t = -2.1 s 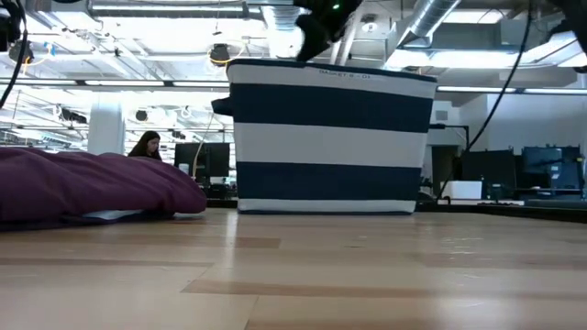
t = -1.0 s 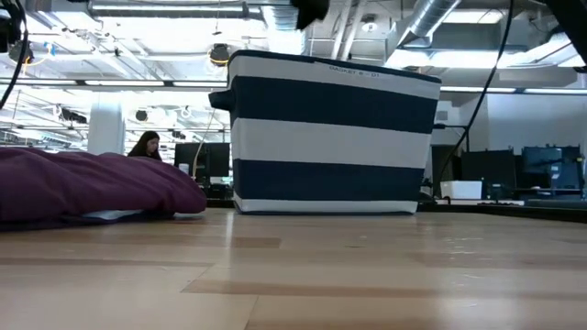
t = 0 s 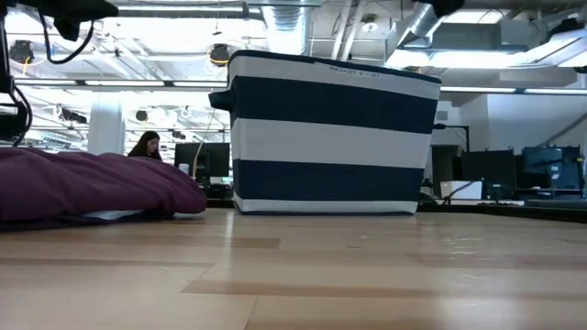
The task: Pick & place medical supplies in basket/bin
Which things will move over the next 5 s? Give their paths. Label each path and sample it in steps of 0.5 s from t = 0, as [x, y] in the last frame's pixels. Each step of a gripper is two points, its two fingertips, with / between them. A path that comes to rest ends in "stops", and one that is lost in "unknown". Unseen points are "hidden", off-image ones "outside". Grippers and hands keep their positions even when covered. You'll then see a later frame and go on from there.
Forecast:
left gripper: [118, 10]/[116, 14] outside [125, 0]/[121, 3] [151, 32]/[149, 36] [154, 53]/[152, 57] [150, 85]/[148, 89] [147, 68]/[145, 72] [130, 43]/[127, 48] [127, 47]/[125, 52] [136, 61]/[134, 66] [139, 66]/[137, 71]
right gripper: outside [436, 12]/[453, 0] [440, 33]/[459, 14] [479, 12]/[508, 2] [494, 20]/[528, 0] [495, 21]/[530, 0] [488, 47]/[523, 24] [487, 56]/[523, 33] stops

